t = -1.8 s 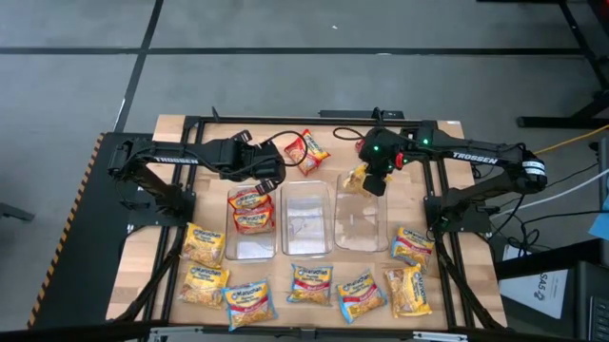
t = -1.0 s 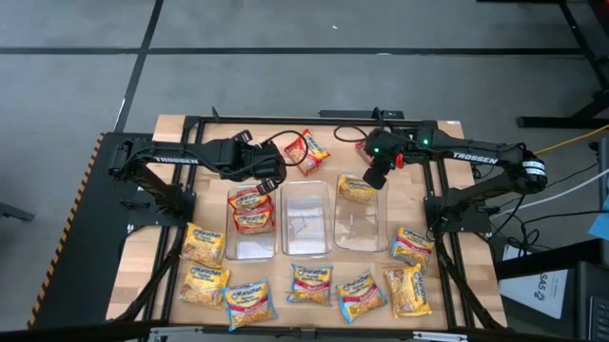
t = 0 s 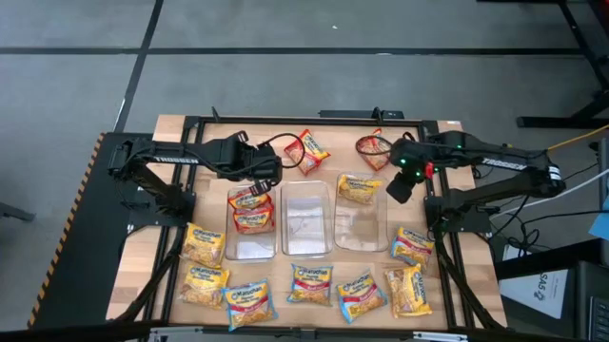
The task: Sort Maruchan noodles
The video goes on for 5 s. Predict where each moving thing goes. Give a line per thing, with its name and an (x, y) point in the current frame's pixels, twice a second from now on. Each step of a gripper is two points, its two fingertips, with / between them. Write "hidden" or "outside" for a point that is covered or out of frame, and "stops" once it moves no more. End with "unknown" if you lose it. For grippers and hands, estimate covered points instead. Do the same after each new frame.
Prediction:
blue-edged noodle packet: (412, 247) (412, 247) (412, 247) (412, 247) (412, 247) (411, 247) (407, 245) (401, 226) (376, 204) (340, 195) (329, 191)
robot's left gripper: (257, 158)/(259, 163) (258, 159)/(260, 164) (258, 160)/(260, 165) (257, 160)/(260, 165) (257, 160)/(260, 165) (257, 160)/(260, 165) (258, 158)/(260, 163) (257, 157)/(260, 162) (248, 157)/(250, 162) (219, 151)/(222, 156) (220, 158)/(222, 164)
robot's right gripper: (396, 184)/(399, 180) (395, 189)/(398, 185) (394, 201)/(397, 196) (409, 228)/(413, 223) (414, 242)/(417, 238) (406, 242)/(409, 239) (403, 237)/(404, 237) (409, 221)/(409, 221) (377, 204)/(377, 204) (329, 190)/(329, 190) (309, 185)/(309, 185)

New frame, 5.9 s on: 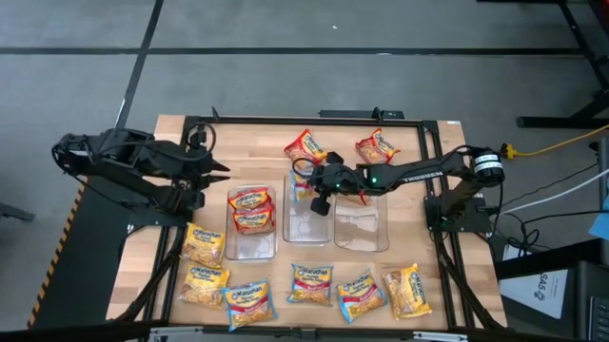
robot's left gripper: (231, 171)/(231, 178) (231, 172)/(231, 178) (230, 172)/(230, 178) (232, 179)/(232, 185) (237, 187)/(237, 193) stops
robot's right gripper: (307, 182)/(308, 182) (307, 184)/(309, 179) (315, 226)/(314, 220) (342, 278)/(341, 270) (351, 289)/(351, 281) (352, 292)/(351, 284) (353, 295)/(353, 287) (354, 295)/(354, 287) (351, 297)/(351, 289) (353, 297)/(353, 290) (352, 295)/(352, 294)

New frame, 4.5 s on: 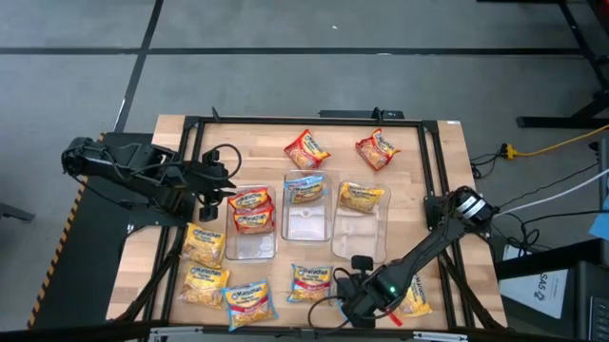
clear plastic bin: (361, 221) (361, 223) (361, 223) (361, 223) (362, 213) stops
robot's right gripper: (353, 297)/(353, 290) (352, 295)/(352, 294) (350, 287)/(350, 287) (358, 273)/(358, 273) (362, 252)/(362, 251) (356, 278)/(356, 278) (342, 296)/(343, 287) (341, 300)/(342, 284) (344, 299)/(344, 283) (341, 293)/(341, 291) (340, 300)/(340, 300)

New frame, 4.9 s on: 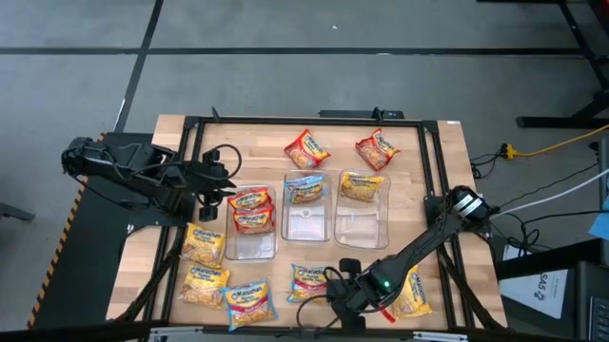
blue-edged noodle packet: (352, 298) (345, 305) (310, 255) (304, 201) stops
robot's left gripper: (237, 188)/(237, 194) (237, 188)/(237, 194) (237, 188)/(237, 194) (237, 188)/(237, 194) (237, 188)/(237, 194) (237, 188)/(237, 194) (236, 188)/(236, 194) (236, 188)/(236, 194) (240, 194)/(240, 199) (249, 206)/(247, 212) (252, 196)/(251, 202)
robot's right gripper: (339, 300)/(339, 300) (332, 307)/(332, 307) (297, 242)/(297, 242) (293, 195)/(293, 195) (298, 192)/(299, 191) (293, 202)/(295, 195) (312, 271)/(311, 263) (308, 280)/(310, 272) (317, 314)/(317, 306) (375, 288)/(373, 279) (384, 235)/(382, 225)

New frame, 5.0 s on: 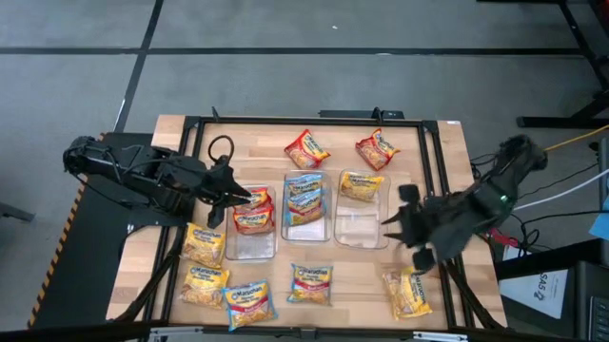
robot's left gripper: (252, 196)/(251, 202) (248, 260)/(248, 265) (231, 294)/(232, 299) (233, 292)/(236, 297) (223, 297)/(226, 302) (225, 297)/(228, 301) (229, 293)/(232, 297) (229, 297)/(229, 297) (230, 298)/(230, 298) (240, 286)/(240, 286) (238, 290)/(238, 291)
robot's right gripper: (384, 235)/(382, 225) (380, 242)/(378, 232) (375, 248)/(372, 238) stops

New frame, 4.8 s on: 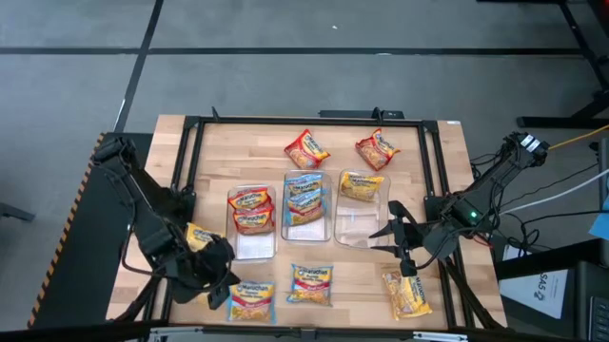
blue-edged noodle packet: (251, 302) (251, 302) (257, 306) (253, 300) (253, 289) (272, 250) (296, 219) (307, 214) (310, 215) (310, 216) (306, 221)
robot's left gripper: (240, 283)/(240, 283) (237, 295)/(240, 300) (239, 298)/(247, 307) (242, 299)/(242, 299) (245, 298)/(245, 298) (256, 256)/(256, 256) (287, 216)/(287, 216) (299, 210)/(299, 210) (297, 208)/(298, 210) (299, 204)/(301, 211) (291, 248)/(292, 255)

